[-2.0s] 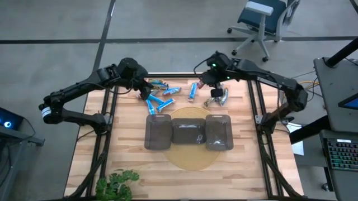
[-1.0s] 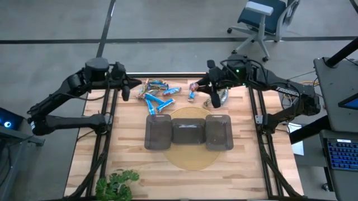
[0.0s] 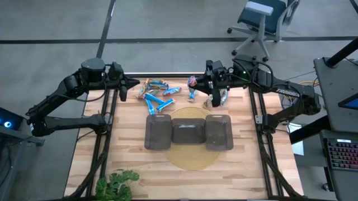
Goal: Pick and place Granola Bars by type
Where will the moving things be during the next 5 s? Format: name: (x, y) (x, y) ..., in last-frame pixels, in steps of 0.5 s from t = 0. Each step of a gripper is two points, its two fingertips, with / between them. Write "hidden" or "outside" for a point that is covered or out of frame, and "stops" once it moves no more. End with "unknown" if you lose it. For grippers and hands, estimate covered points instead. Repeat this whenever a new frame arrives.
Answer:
red and gold granola bar: (192, 82) (177, 92) (160, 109) (154, 120) (153, 125) (154, 125) (155, 123) (155, 120) (155, 119) (156, 121) (158, 125)
robot's right gripper: (190, 85)/(190, 84) (174, 94)/(174, 93) (159, 113)/(159, 111) (155, 123)/(155, 122) (155, 127)/(155, 126) (158, 127)/(158, 126) (158, 126)/(158, 126) (158, 122)/(158, 121) stops

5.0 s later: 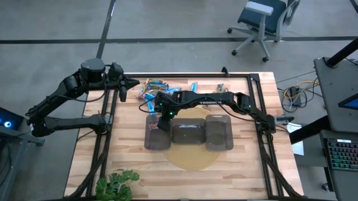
robot's left gripper: (139, 82)/(139, 82) (139, 82)/(139, 82) (139, 82)/(139, 82) (139, 82)/(139, 82) (139, 82)/(139, 82) (139, 82)/(139, 82) (140, 80)/(140, 80) (141, 78)/(141, 78) (143, 77)/(144, 80) (147, 72)/(149, 77) (140, 65)/(145, 69)
robot's right gripper: (159, 123)/(161, 119) (161, 122)/(161, 121) (161, 121)/(161, 121) (162, 111)/(162, 111) (183, 87)/(183, 87) (221, 72)/(221, 72) (247, 73)/(247, 73) (250, 79)/(250, 79) stops

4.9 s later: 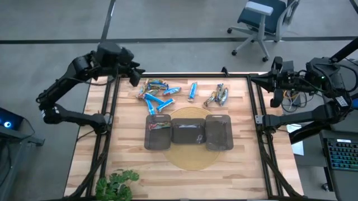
robot's left gripper: (140, 65)/(144, 70) (138, 67)/(144, 70) (136, 72)/(142, 76) (140, 79)/(145, 82) (141, 84)/(146, 87) (141, 87)/(146, 89) (143, 85)/(148, 88) (142, 84)/(147, 87) (139, 87)/(144, 89) (139, 87)/(144, 89) (140, 84)/(145, 87)

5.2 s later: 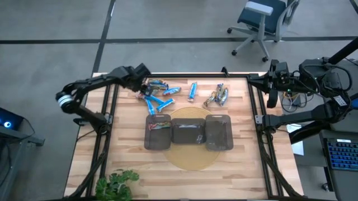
robot's left gripper: (137, 89)/(143, 91) (133, 98)/(139, 100) (133, 100)/(138, 102) (137, 100)/(142, 101) (138, 99)/(144, 101) (133, 97)/(139, 98) (135, 95)/(141, 96) (135, 94)/(140, 96) (137, 97)/(138, 97) (135, 98)/(135, 98) (131, 90)/(131, 90)

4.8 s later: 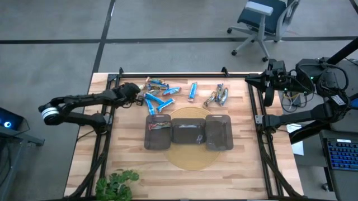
red and gold granola bar: (138, 88) (137, 82) (133, 83) (158, 123) (162, 136) stops
robot's left gripper: (132, 94)/(132, 94) (131, 85)/(131, 85) (140, 88)/(140, 88) (148, 106)/(148, 106) (154, 112)/(154, 112) (143, 94)/(143, 94) (140, 83)/(140, 83) (143, 80)/(143, 80) (148, 80)/(148, 80) (151, 78)/(151, 78) (151, 79)/(151, 79)

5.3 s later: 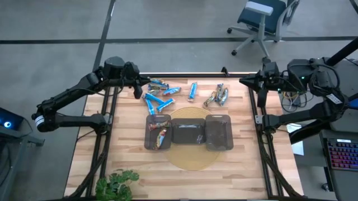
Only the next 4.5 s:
robot's right gripper: (239, 81)/(239, 81) (233, 82)/(233, 82) (233, 82)/(233, 82) (233, 77)/(233, 77) (220, 67)/(220, 67) (219, 66)/(219, 66) (219, 66)/(219, 66) (209, 66)/(209, 66) (193, 63)/(193, 63) (188, 68)/(188, 68)

